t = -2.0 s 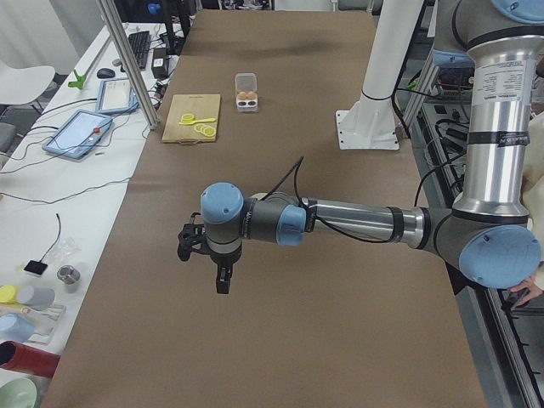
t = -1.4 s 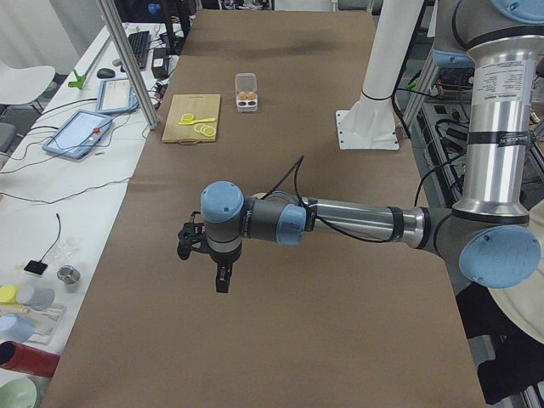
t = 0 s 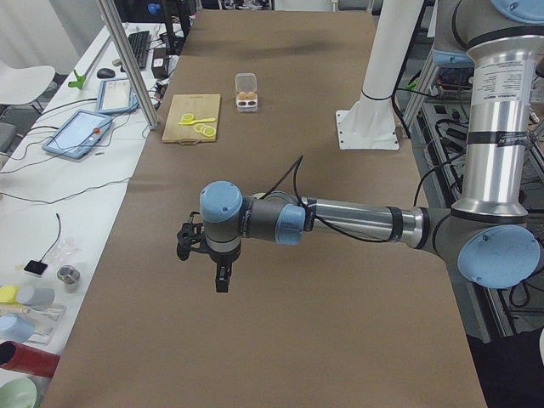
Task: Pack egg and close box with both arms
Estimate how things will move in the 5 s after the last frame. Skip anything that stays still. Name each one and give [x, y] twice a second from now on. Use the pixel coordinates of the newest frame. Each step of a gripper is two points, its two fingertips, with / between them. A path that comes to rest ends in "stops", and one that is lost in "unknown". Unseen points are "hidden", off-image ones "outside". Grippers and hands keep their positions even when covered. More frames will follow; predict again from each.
robot's left gripper: [225, 287]/[229, 257] [220, 278]/[226, 249] [212, 255]/[222, 229] [201, 219]/[212, 196] [224, 198]/[230, 177] [243, 200]/[247, 182] [249, 205]/[253, 189] [255, 209]/[259, 194] [257, 212]/[261, 199] [258, 215]/[262, 202] [258, 217]/[262, 203]

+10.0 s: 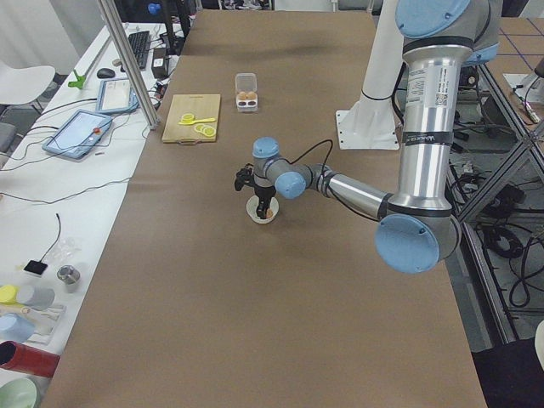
brown egg: [267, 213] [263, 198] [255, 170] [245, 133] [240, 111] [240, 102] [241, 96] [241, 91] [244, 94] [244, 98] [242, 102]
robot's left gripper: [263, 218]/[267, 210] [262, 210]/[265, 201] [248, 174]/[250, 164] [241, 136]/[242, 126] [243, 118]/[244, 109] [239, 104]/[240, 95] [243, 97]/[244, 89] [242, 97]/[243, 89] [246, 100]/[247, 92] [246, 100]/[248, 92] [245, 100]/[247, 88]

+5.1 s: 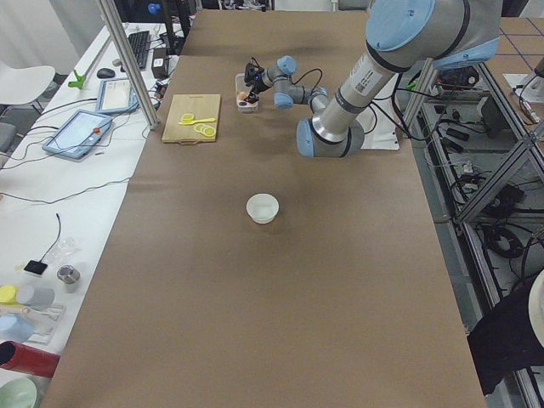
robot's left gripper: [245, 100]/[247, 87] [241, 100]/[243, 83] [241, 104]/[243, 86] [239, 100]/[240, 81] [238, 102]/[238, 83] [237, 104]/[238, 85] [234, 108]/[235, 88] [232, 114]/[232, 94] [230, 122]/[230, 103] [219, 147]/[223, 128] [200, 193]/[208, 172]
robot's right gripper: [264, 14]/[267, 8] [263, 17]/[266, 11] [260, 27]/[263, 23] [254, 50]/[257, 46] [249, 71]/[249, 71] [246, 80]/[246, 80] [241, 92]/[241, 92] [239, 97]/[239, 97] [234, 84]/[238, 82] [235, 55]/[240, 47] [246, 33]/[246, 24]

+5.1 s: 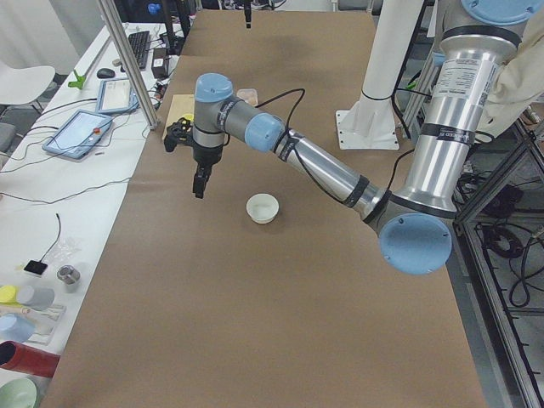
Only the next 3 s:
robot's left gripper: [200, 197]/[208, 176] [211, 251]/[218, 224] [229, 284]/[232, 254] [235, 293]/[237, 263] [244, 295]/[244, 264] stops
robot's right gripper: [248, 31]/[247, 22] [258, 14]/[258, 7] [267, 10]/[268, 3] stops

